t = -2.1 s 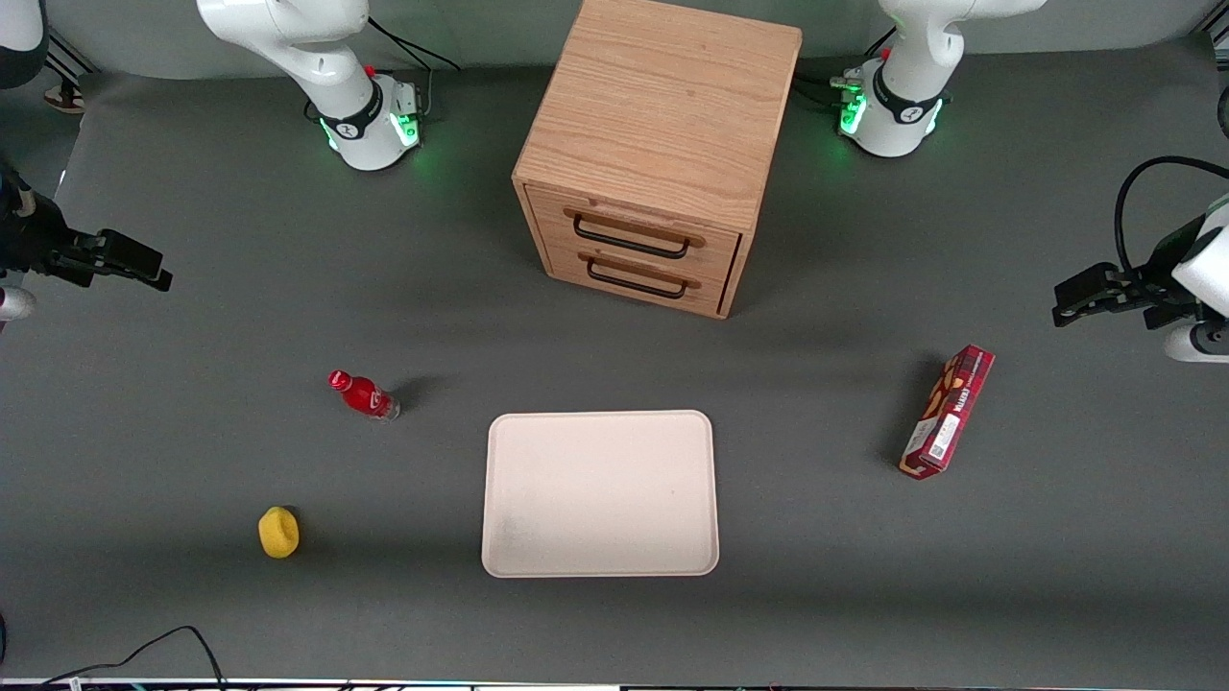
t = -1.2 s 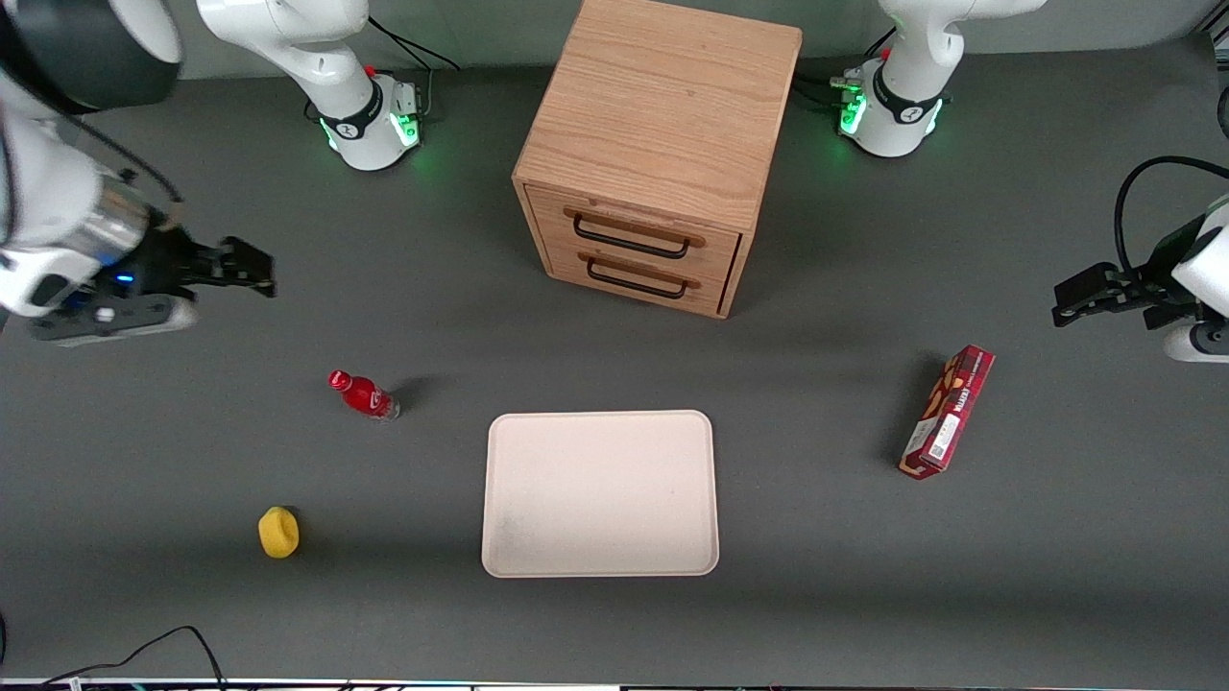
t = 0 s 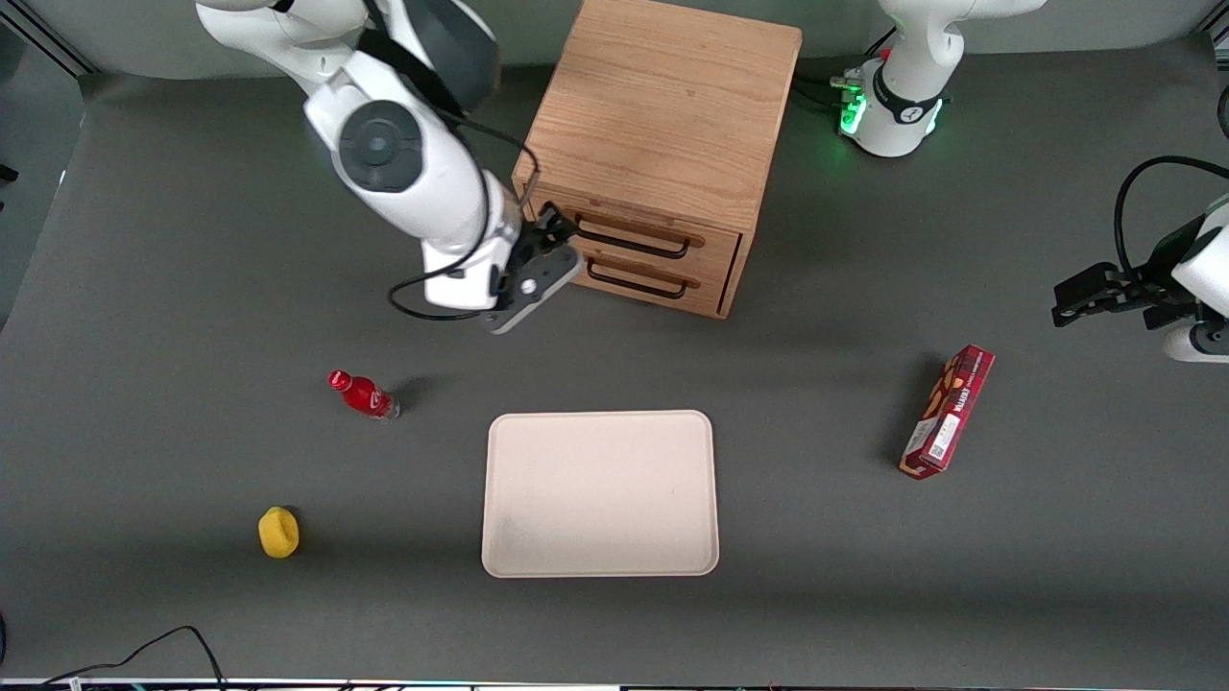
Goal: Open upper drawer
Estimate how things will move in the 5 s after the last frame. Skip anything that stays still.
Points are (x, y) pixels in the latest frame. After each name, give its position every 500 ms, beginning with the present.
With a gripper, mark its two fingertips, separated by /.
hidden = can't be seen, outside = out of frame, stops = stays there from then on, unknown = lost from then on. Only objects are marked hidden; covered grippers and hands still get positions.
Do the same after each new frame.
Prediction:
upper wooden drawer with black handle: (649, 161) (649, 161) (649, 161) (649, 161) (649, 161) (649, 161) (649, 161) (648, 168) (644, 186) (637, 206) (630, 224)
gripper: (514, 293)/(566, 251) (572, 269)/(619, 227) (588, 269)/(633, 227) (590, 276)/(632, 232) (587, 285)/(625, 238) (586, 287)/(622, 239) (584, 291)/(618, 242) (580, 301)/(613, 253) (571, 316)/(605, 269) (560, 337)/(597, 290) (536, 363)/(577, 318)

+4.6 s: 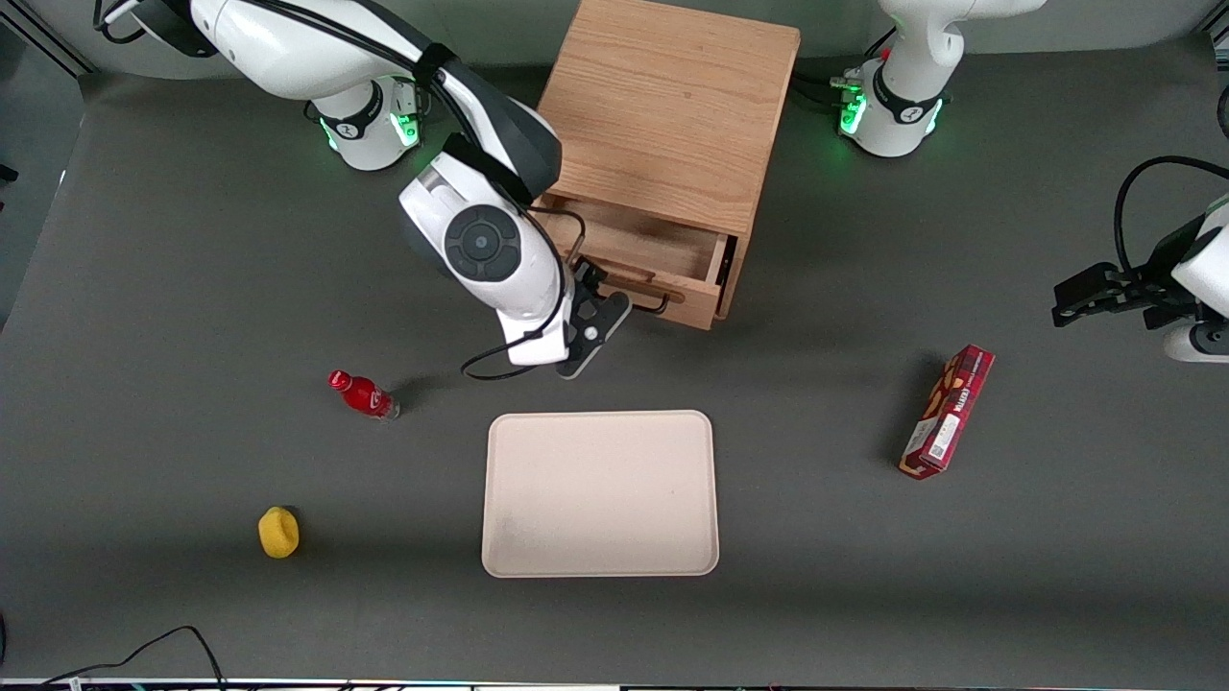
upper wooden drawer with black handle: (636, 209) (628, 227) (621, 245) (614, 263) (607, 273) (600, 284) (596, 291) (591, 297) (585, 305) stops
gripper: (556, 342)/(594, 296) (535, 364)/(576, 319) (525, 376)/(567, 332) (515, 391)/(559, 348) (498, 410)/(544, 367) (492, 416)/(539, 374) (486, 424)/(534, 383) (481, 432)/(529, 390) (472, 440)/(521, 399) (460, 446)/(510, 406) (464, 445)/(513, 405)

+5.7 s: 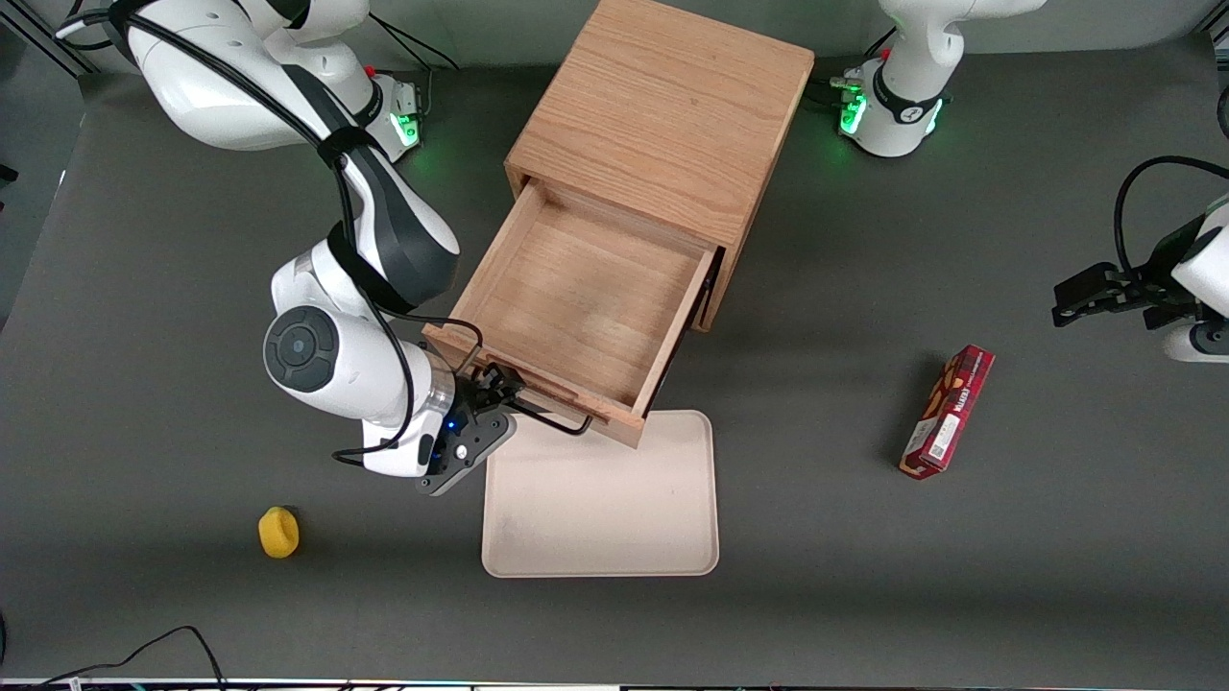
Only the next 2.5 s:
gripper: (470, 443)/(519, 403) (471, 445)/(519, 403) (472, 446)/(517, 402) (467, 439)/(512, 391) (392, 439)/(445, 391) (226, 426)/(295, 391)

